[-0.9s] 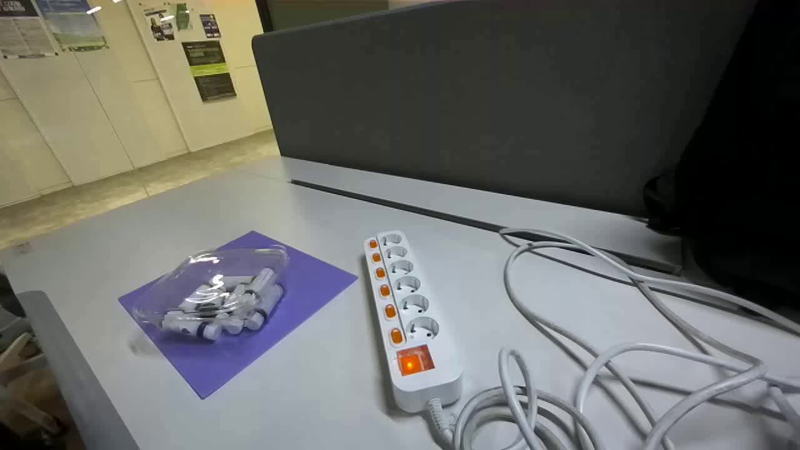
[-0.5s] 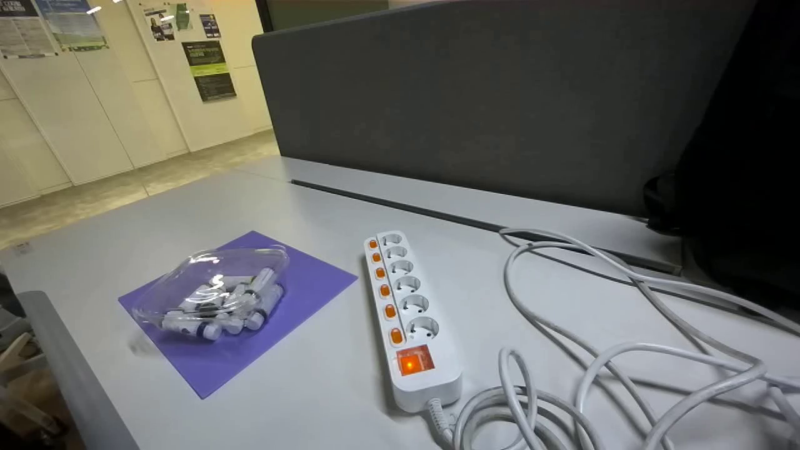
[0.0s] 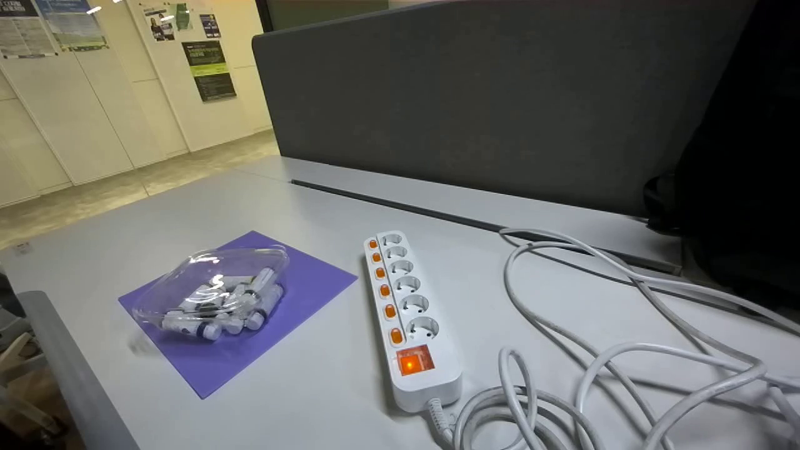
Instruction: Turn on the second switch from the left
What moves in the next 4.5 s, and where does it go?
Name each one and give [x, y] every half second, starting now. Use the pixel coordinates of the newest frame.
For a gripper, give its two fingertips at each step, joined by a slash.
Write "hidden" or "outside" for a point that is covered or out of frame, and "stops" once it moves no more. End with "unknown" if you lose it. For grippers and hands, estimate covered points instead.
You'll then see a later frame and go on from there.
black robot gripper: outside [126, 43]/[171, 56] [264, 134]/[297, 148] [336, 167]/[348, 171] [352, 180]/[359, 182] [359, 197]/[365, 198] [363, 216]/[368, 217] [367, 235]/[371, 235] [371, 251]/[375, 251] [372, 256]/[376, 257]

